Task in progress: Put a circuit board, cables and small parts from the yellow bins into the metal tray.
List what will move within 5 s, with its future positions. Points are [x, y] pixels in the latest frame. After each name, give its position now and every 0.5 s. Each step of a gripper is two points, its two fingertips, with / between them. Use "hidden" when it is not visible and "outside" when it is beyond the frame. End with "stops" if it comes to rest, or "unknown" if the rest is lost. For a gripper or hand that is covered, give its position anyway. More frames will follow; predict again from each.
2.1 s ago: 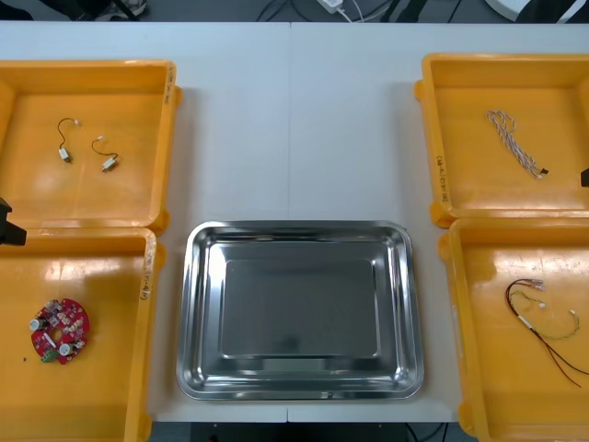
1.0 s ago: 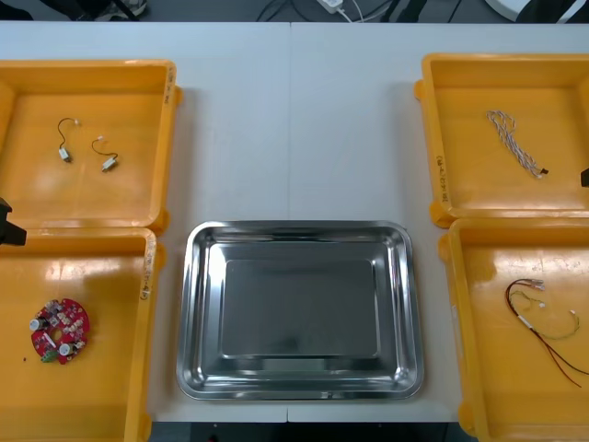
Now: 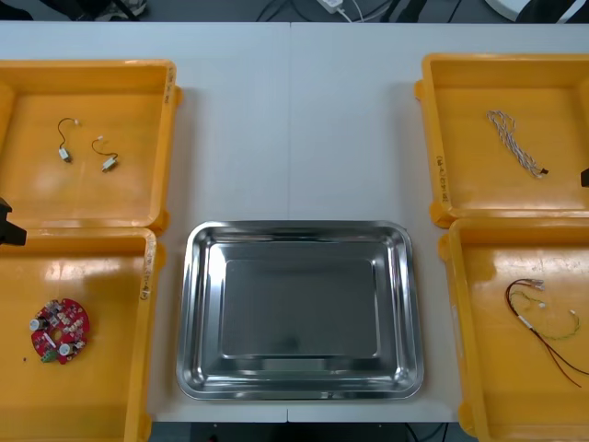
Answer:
robot's left gripper: [25, 240]/outside [25, 240]/outside [25, 240]/outside [25, 240]/outside [25, 240]/outside [28, 245]/outside [31, 258]/outside [7, 302]/outside [24, 323]/outside [36, 336]/[7, 318] [23, 352]/outside
robot's right gripper: [582, 182]/outside [582, 182]/outside [582, 182]/outside [582, 182]/outside [584, 181]/outside [584, 181]/outside [578, 212]/outside [561, 261]/outside [547, 286]/[581, 284] [527, 293]/[559, 289] [501, 309]/[528, 296]

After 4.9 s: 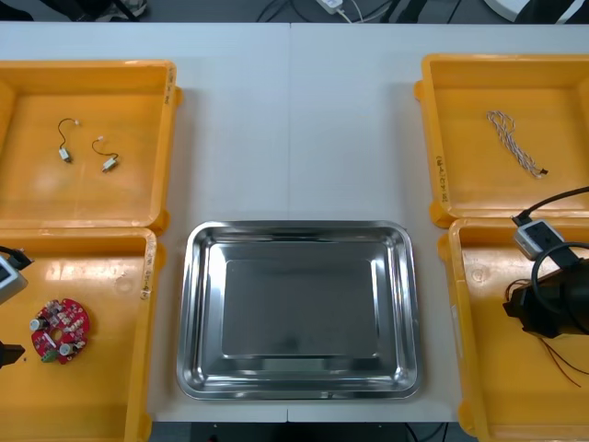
red, black and yellow wire harness: [541, 324] [541, 324] [541, 324] [541, 324] [540, 325] [538, 325] [543, 330] [566, 323] [585, 262] [585, 236] [582, 206]
robot's left gripper: [22, 352]/outside [24, 348]/[0, 322] [30, 355]/[7, 329] [44, 363]/[23, 338] [51, 371]/[30, 347] [56, 376]/[34, 353] [59, 382]/[39, 360] [63, 381]/[42, 359] [66, 375]/[45, 353] [70, 374]/[50, 352] [61, 365]/[59, 362]
robot's right gripper: [505, 308]/[532, 295] [504, 319]/[530, 303] [506, 326]/[528, 305] [498, 328]/[519, 310] [503, 325]/[517, 312] [512, 316]/[513, 316] [518, 322]/[519, 321] [554, 314]/[555, 313] outside outside outside

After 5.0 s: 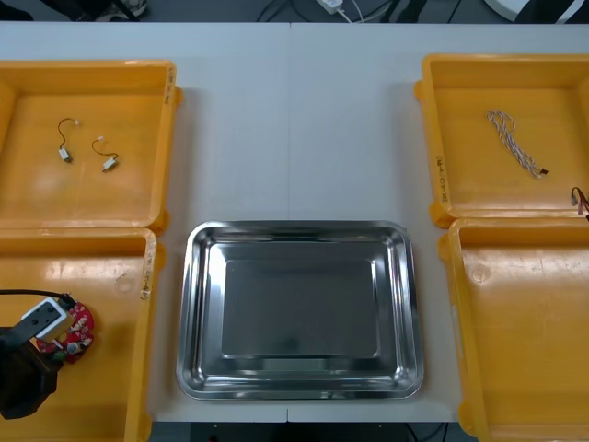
round red circuit board: [64, 331] [62, 327] [46, 310] [37, 289] [45, 271] [56, 252] [104, 227] [153, 234] [196, 263] [219, 288] [232, 308]
red, black and yellow wire harness: [582, 206] [578, 215] [569, 233] [549, 248] [530, 246] [529, 246] [526, 250] stops
robot's left gripper: [61, 365]/[59, 362] [61, 361]/[59, 359] [41, 344]/[39, 341] [24, 321]/[21, 318] [35, 308]/[33, 305] [50, 293]/[46, 290] [112, 264]/[107, 262] [160, 270]/[156, 268] [203, 299]/[199, 297] [222, 317]/[217, 317] [240, 338]/[236, 337]
robot's right gripper: outside [579, 226]/[580, 225] [560, 220]/[561, 219] [530, 225]/[531, 224] [507, 223]/[508, 222] [507, 222]/[508, 222] [502, 228]/[503, 227] stops

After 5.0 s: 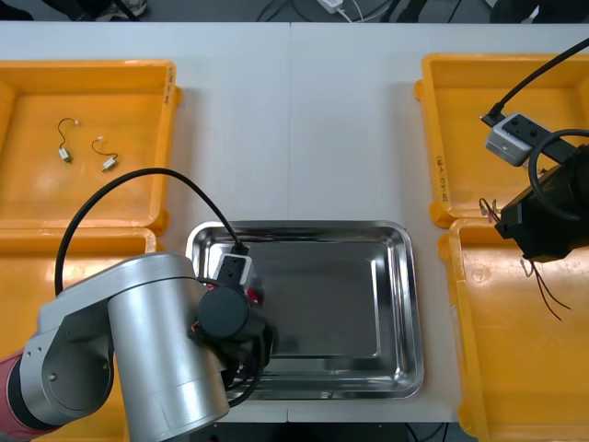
round red circuit board: [232, 308] [239, 314] [242, 315] stops
red, black and yellow wire harness: [522, 251] [521, 253] [520, 254] [519, 254] [519, 254] [496, 262] [439, 283] [408, 301] [394, 318] [381, 336] [371, 343]
robot's left gripper: [240, 338]/[236, 337] [253, 342]/[249, 341] [255, 343]/[251, 343] [262, 342]/[249, 341] [273, 341]/[241, 339] [272, 337]/[240, 335] [261, 333]/[228, 332] [250, 313]/[216, 310] [230, 288]/[196, 285] [198, 255]/[166, 247] [157, 230]/[128, 219]
robot's right gripper: [498, 230]/[499, 229] [497, 231]/[498, 230] [496, 233]/[497, 232] [495, 233]/[496, 233] [495, 234]/[496, 233] [491, 237]/[491, 236] [416, 261]/[417, 260] [374, 288]/[375, 287] [362, 313]/[362, 312] [357, 336]/[357, 335] [349, 349]/[350, 348]

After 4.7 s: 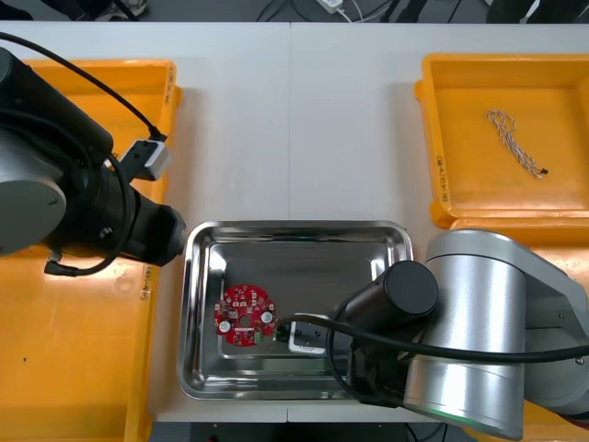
red, black and yellow wire harness: [375, 343] [368, 344] [362, 346] stops
robot's left gripper: [182, 246]/[150, 240] [140, 215]/[110, 206] [100, 192]/[72, 180] [73, 187]/[42, 181] [65, 167]/[34, 165] [62, 149]/[32, 151] [64, 154]/[35, 159] [73, 152]/[45, 160] [75, 152]/[47, 161] [68, 154]/[62, 156] [69, 155]/[63, 156]
robot's right gripper: [358, 352]/[358, 350] [347, 346]/[348, 344] [344, 350]/[344, 349] [342, 353]/[343, 352] [344, 357]/[348, 327] [349, 359]/[354, 325] [357, 338]/[364, 303] [383, 255]/[395, 222] [442, 179]/[461, 152] [509, 136]/[537, 121] [537, 147]/[566, 138]

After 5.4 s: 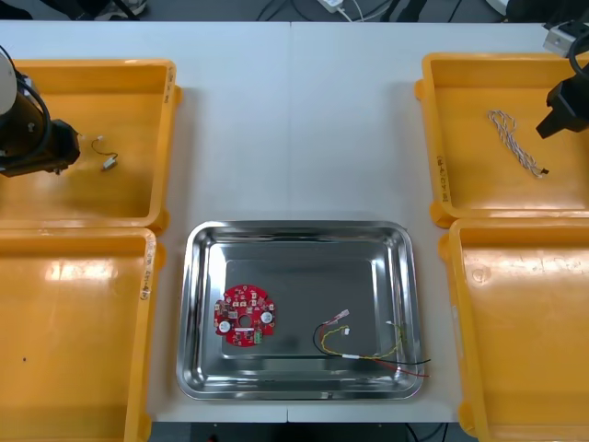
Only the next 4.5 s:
small silver part with black lead: [65, 155] [60, 143] [101, 133] [143, 122] [208, 155] [243, 215] [243, 243] [245, 254] [249, 258] [253, 260]
bundled white twisted cable: [514, 144] [514, 144] [514, 144] [514, 144] [514, 144] [514, 144] [514, 144] [513, 144] [510, 136] [516, 125]
robot's left gripper: [63, 166]/[56, 167] [57, 155]/[49, 156] [83, 148]/[75, 148] [136, 139]/[129, 139] [202, 171]/[195, 171] [230, 226]/[223, 225] [228, 259]/[221, 258] [228, 258]/[221, 257] [233, 264]/[226, 264] [240, 264]/[228, 263]
robot's right gripper: [540, 135]/[567, 124] [541, 127]/[566, 115] [529, 132]/[552, 120] [513, 142]/[535, 130] [508, 151]/[529, 140] [504, 162]/[525, 151] [500, 162]/[520, 150] [509, 156]/[512, 155] [511, 149]/[511, 149] [517, 132]/[518, 132]

